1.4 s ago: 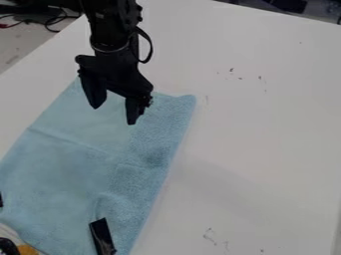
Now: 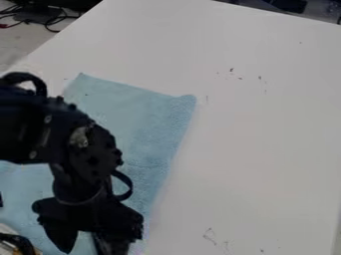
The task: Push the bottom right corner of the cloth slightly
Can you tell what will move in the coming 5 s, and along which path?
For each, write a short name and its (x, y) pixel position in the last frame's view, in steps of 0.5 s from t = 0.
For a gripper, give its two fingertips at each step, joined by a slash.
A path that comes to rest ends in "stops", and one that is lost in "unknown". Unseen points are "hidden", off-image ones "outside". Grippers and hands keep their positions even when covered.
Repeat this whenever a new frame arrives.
light blue cloth: (94, 166) (94, 162) (95, 159) (94, 159) (93, 161) (93, 162) (93, 162) (93, 162) (93, 162) (97, 158) (104, 151)
black robot gripper: (67, 253)/(111, 253) (85, 236)/(123, 240) (97, 225)/(124, 230) (94, 223)/(118, 227) (83, 221)/(123, 227) (76, 210)/(124, 218) (68, 193)/(116, 201) (78, 225)/(120, 230) (90, 230)/(110, 233) (104, 216)/(115, 218) (120, 190)/(129, 192)

